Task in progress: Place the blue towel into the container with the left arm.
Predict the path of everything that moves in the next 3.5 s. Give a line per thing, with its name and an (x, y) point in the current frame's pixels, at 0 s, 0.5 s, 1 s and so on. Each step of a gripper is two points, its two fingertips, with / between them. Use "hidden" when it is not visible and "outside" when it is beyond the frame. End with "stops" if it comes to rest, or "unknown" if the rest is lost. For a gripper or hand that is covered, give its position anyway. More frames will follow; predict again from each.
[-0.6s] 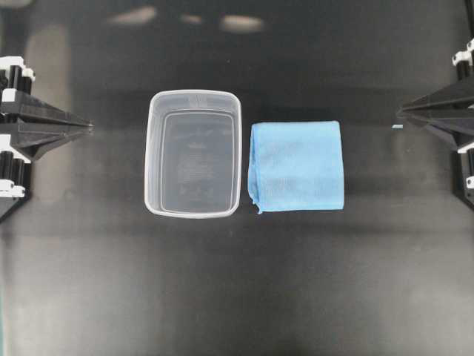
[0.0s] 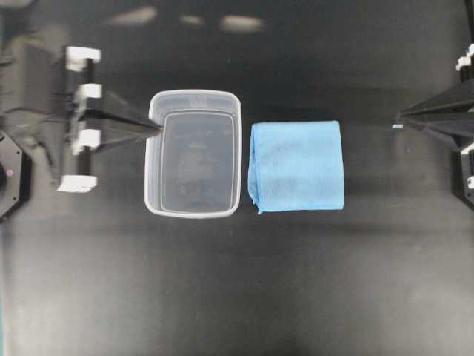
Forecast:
blue towel: (297, 166) (297, 166) (297, 166) (297, 166) (300, 166) (296, 158) (226, 142) (209, 153)
robot's left gripper: (158, 124)/(158, 130) (235, 123)/(235, 134) (296, 114)/(296, 165) (297, 142)/(296, 187) (297, 167)/(296, 178) (302, 149)/(302, 157) (201, 133)/(200, 141) (189, 142)/(189, 149)
robot's right gripper: (416, 116)/(415, 106) (441, 131)/(440, 69) (443, 131)/(442, 71) (447, 130)/(445, 69) stops

